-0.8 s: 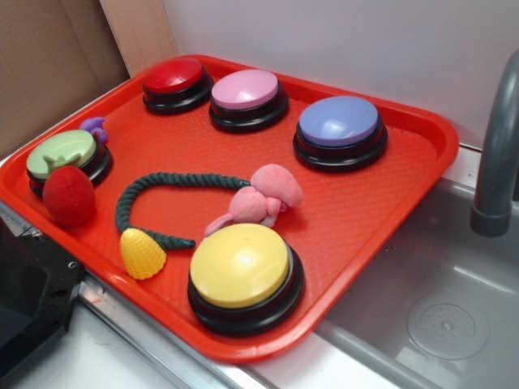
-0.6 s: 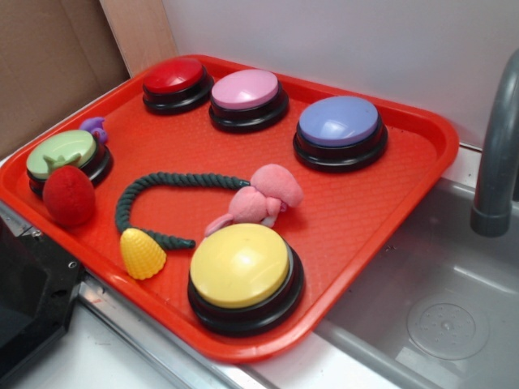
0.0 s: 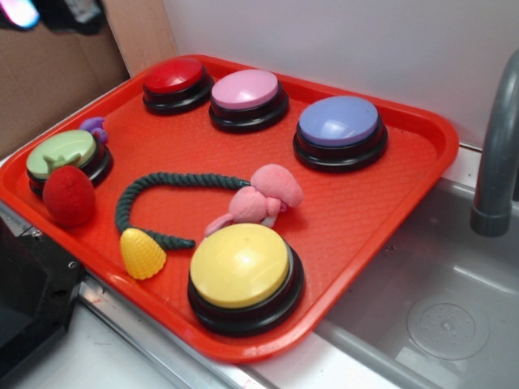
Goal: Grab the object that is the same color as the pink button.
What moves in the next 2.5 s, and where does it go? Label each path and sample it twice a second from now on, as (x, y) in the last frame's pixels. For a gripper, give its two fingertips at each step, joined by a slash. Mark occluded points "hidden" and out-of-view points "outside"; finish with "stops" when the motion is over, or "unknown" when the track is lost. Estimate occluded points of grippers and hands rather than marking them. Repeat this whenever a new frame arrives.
pink plush bunny: (261, 199) (261, 199) (263, 198) (264, 197) (232, 164) (152, 81)
robot's right gripper: (46, 33)/(96, 33) (180, 111)/(248, 101) (234, 179)/(302, 186) (255, 216)/(318, 224) (243, 190)/(287, 199) (171, 83)/(208, 89)

